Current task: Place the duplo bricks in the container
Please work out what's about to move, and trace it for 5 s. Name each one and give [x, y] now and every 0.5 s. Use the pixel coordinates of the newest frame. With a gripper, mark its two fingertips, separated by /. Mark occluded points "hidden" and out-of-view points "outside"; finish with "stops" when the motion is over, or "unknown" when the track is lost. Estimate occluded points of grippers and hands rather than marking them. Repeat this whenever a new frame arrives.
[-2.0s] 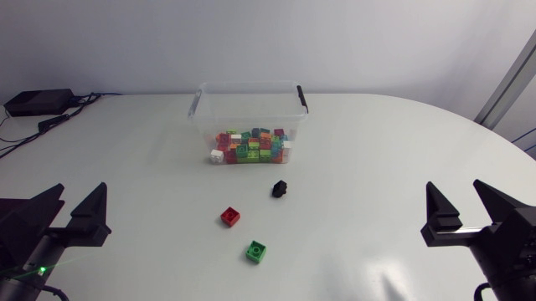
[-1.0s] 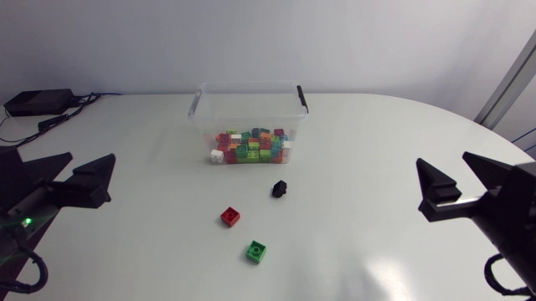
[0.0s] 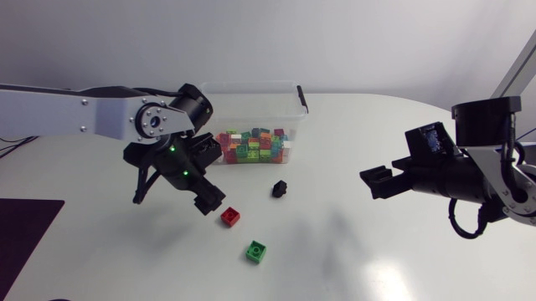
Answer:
red duplo brick: [230, 217] [230, 217] [229, 210] [228, 197] [226, 185] [225, 160] [220, 118] [221, 100] [232, 140] [249, 136] [249, 136]
black duplo brick: [280, 189] [280, 189] [280, 189] [280, 189] [280, 189] [280, 189] [281, 190] [290, 168] [289, 123] [271, 76] [258, 128]
robot's left gripper: [194, 190]/[215, 213] [214, 205]/[234, 222] [223, 214]/[238, 226] [221, 220]/[229, 227] [219, 187]/[227, 195] [216, 155]/[225, 162] [212, 128]/[221, 133] [216, 104]/[225, 106] [194, 83]/[220, 89] [171, 91]/[204, 116] [218, 165]/[230, 206]
robot's right gripper: [357, 179]/[390, 168] [341, 190]/[367, 167] [332, 190]/[355, 168] [304, 203]/[316, 176] [282, 200]/[288, 175] [278, 203]/[283, 182] [277, 200]/[279, 191] [286, 179]/[289, 170] [283, 132]/[288, 123] [265, 84]/[272, 78] [254, 94]/[268, 85]

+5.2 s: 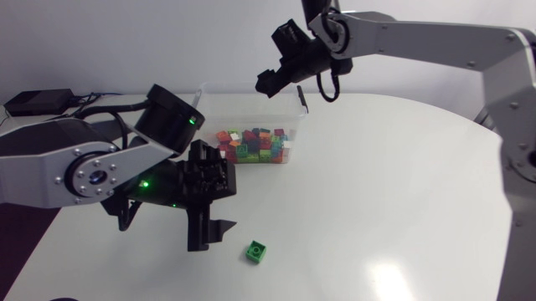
green duplo brick: [256, 252] [256, 252] [256, 251] [257, 250] [259, 234] [262, 156] [251, 108] [241, 92] [233, 123] [228, 134] [225, 132]
robot's left gripper: [233, 185]/[233, 230] [253, 218]/[241, 258] [260, 229]/[245, 264] [259, 231]/[244, 262] [257, 245]/[251, 257] [259, 161]/[259, 174] [252, 95]/[258, 104] [235, 86]/[244, 92] [230, 99]/[245, 104] [209, 79]/[240, 86] [147, 20]/[192, 26]
robot's right gripper: [256, 91]/[277, 79] [324, 104]/[351, 88] [362, 139]/[390, 117] [379, 160]/[408, 134] [387, 176]/[417, 147] [402, 176]/[438, 151] [421, 177]/[470, 159] [437, 184]/[492, 177] [433, 185]/[487, 180] [419, 193]/[470, 185] [400, 196]/[449, 181]

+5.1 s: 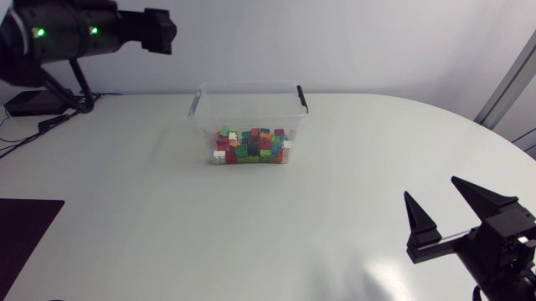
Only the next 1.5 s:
robot's left gripper: [132, 30]/[179, 36] [84, 108]/[133, 117] [62, 152]/[113, 159] [68, 181]/[113, 185]
robot's right gripper: [399, 196]/[448, 181] [409, 190]/[460, 179] [419, 186]/[471, 181] [419, 186]/[468, 184]

